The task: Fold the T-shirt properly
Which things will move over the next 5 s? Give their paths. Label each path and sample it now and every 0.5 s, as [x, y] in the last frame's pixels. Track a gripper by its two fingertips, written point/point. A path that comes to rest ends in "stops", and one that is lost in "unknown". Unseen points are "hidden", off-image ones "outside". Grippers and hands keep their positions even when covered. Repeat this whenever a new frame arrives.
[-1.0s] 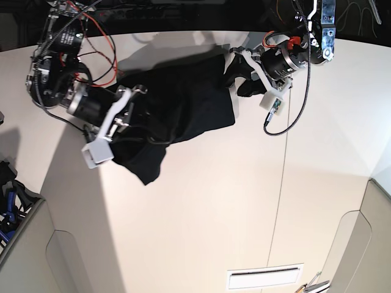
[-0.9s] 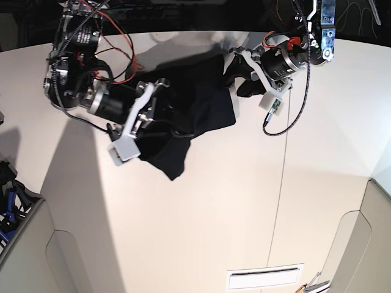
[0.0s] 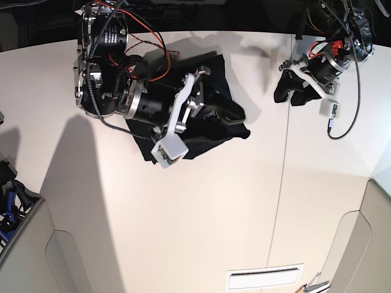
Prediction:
black T-shirt: [188, 110] [189, 110] [214, 103] [224, 102] [224, 101] [223, 100] [223, 99] [222, 100] [223, 104] [230, 95] [232, 93]
robot's left gripper: [286, 107]/[269, 102] [286, 119]/[282, 117] [267, 114]/[264, 112] [291, 119]/[287, 117] [291, 117]/[287, 116] [291, 117]/[287, 116] [276, 114]/[275, 113] [220, 75]/[219, 75] [238, 96]/[237, 96] [248, 116]/[247, 116] [254, 133]/[253, 133]
robot's right gripper: [229, 126]/[214, 140] [156, 154]/[155, 154] [214, 97]/[214, 97] [233, 96]/[233, 96] [247, 81]/[247, 81] [255, 58]/[255, 59] [241, 140]/[240, 140] [219, 170]/[218, 170] [212, 145]/[212, 145] [203, 96]/[202, 97] [169, 123]/[169, 123]

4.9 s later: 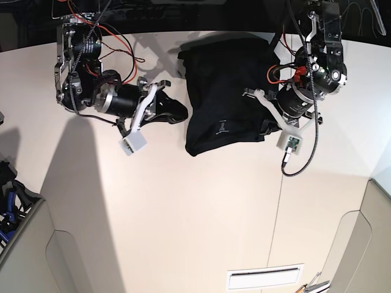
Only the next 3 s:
robot's left gripper: [250, 134]/[250, 133] [252, 94]/[252, 93] [288, 33]/[287, 32] outside outside outside outside
robot's right gripper: [177, 120]/[177, 120] [171, 101]/[171, 101] [144, 26]/[144, 26] outside outside outside outside

